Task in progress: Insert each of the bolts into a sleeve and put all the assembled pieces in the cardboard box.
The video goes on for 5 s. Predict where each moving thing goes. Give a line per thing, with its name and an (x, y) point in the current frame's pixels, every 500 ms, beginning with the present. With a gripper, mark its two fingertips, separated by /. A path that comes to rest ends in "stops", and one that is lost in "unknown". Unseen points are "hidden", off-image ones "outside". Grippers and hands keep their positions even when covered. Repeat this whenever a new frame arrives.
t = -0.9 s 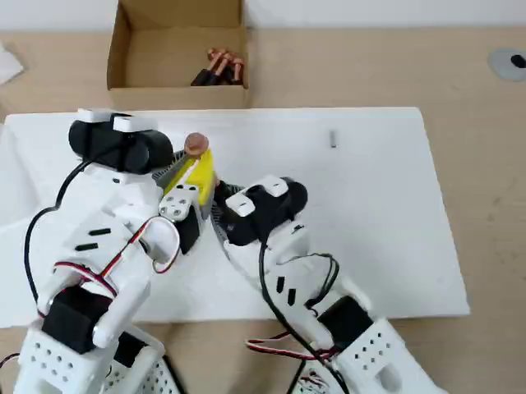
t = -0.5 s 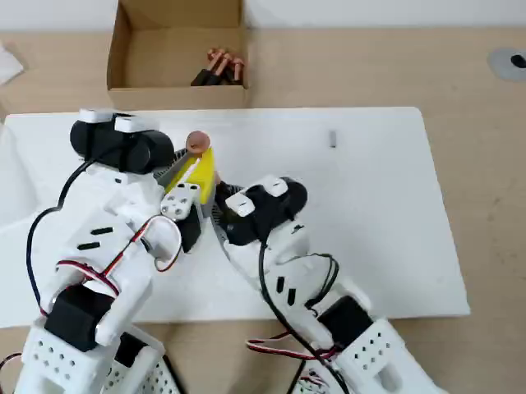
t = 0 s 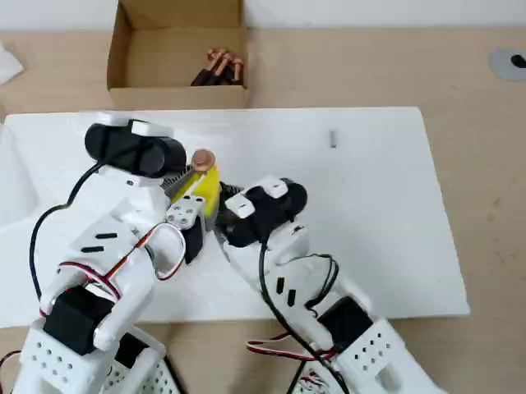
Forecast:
copper bolt: (204, 163) (215, 181) (228, 174) hidden hidden hidden hidden hidden (239, 83) stops
left gripper: (196, 165)/(215, 167) (202, 172)/(228, 177) (146, 167)/(167, 171) (109, 177)/(122, 179) (92, 186)/(99, 187) (100, 198)/(108, 199) (102, 200)/(117, 199) (104, 203)/(118, 202) (109, 212)/(123, 210) (106, 228)/(130, 222) (94, 246)/(128, 237)
right gripper: (213, 193)/(224, 184) (215, 195)/(226, 185) (222, 186)/(236, 179) (217, 96)/(230, 90) (215, 51)/(228, 46) (220, 80)/(234, 72) (215, 77)/(233, 66) (211, 62)/(233, 47) (289, 141)/(308, 131) (326, 205)/(345, 199) (328, 240)/(349, 234)

